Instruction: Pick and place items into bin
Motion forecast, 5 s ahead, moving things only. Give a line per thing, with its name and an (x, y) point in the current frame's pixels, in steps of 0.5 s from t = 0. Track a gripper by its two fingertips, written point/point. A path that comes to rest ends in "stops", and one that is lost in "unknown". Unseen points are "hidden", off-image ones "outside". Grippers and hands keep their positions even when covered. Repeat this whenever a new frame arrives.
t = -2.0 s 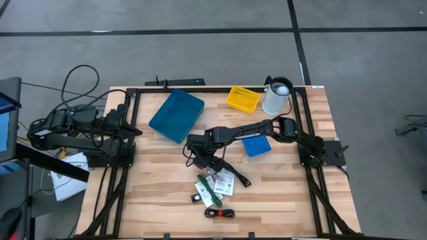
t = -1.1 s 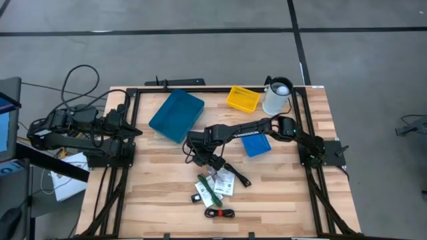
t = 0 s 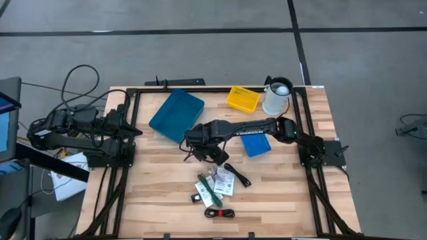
robot's right gripper: (211, 151)/(206, 146) (227, 139)/(224, 132) (227, 134)/(225, 127) (227, 134)/(225, 127) (229, 131)/(228, 123) (248, 130)/(248, 122) (255, 143)/(255, 135) (256, 143)/(256, 135) (255, 141)/(255, 133) (251, 141)/(251, 132) (233, 148)/(232, 139)

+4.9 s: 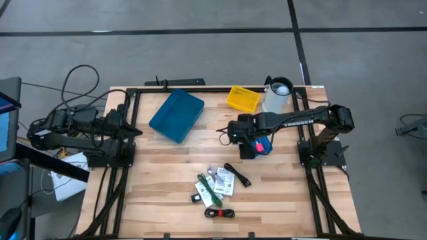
robot's right gripper: (238, 145)/(238, 137) (219, 164)/(218, 155) (215, 169)/(214, 160) (206, 183)/(204, 174) (203, 197)/(200, 188) (194, 202)/(192, 192) (194, 209)/(191, 198) (194, 205)/(191, 194) (194, 203)/(191, 192) stops

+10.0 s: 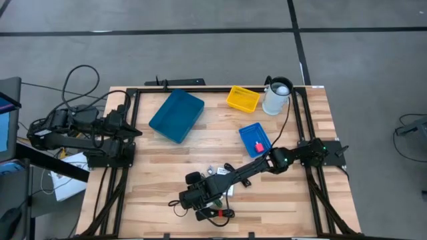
robot's right gripper: (192, 202)/(191, 196) (195, 202)/(193, 195) (197, 201)/(195, 195) (204, 192)/(202, 186) (222, 171)/(221, 165) (221, 161)/(220, 155) (220, 154)/(220, 148) (221, 140)/(221, 134) (227, 134)/(228, 127) (230, 128)/(231, 122) (236, 122)/(238, 115)

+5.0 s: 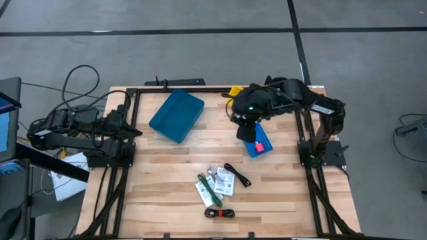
robot's right gripper: (236, 122)/(238, 115) (248, 116)/(249, 108) (261, 113)/(263, 105) (266, 131)/(266, 125) (261, 133)/(261, 127) (261, 138)/(260, 132) (259, 138)/(259, 131) (259, 138)/(259, 133) (258, 140)/(258, 134) (256, 145)/(256, 142) (255, 144)/(255, 142)

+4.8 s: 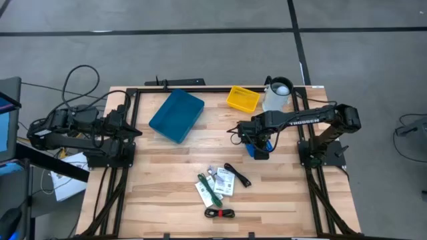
robot's left gripper: (143, 134)/(143, 134) (143, 134)/(143, 134) (143, 134)/(143, 134) (143, 134)/(143, 134) (143, 134)/(143, 134) (143, 134)/(143, 134) (143, 134)/(143, 134) (144, 130)/(144, 130) (157, 135)/(157, 135) (172, 157)/(172, 158) (176, 169)/(175, 173)
robot's right gripper: (256, 145)/(256, 142) (254, 144)/(254, 142) (249, 155)/(249, 152) (237, 176)/(238, 173) (243, 190)/(245, 187) (245, 187)/(246, 184) (252, 181)/(253, 178) (249, 177)/(251, 174) (246, 179)/(247, 176) (242, 181)/(244, 178) (241, 184)/(243, 180)

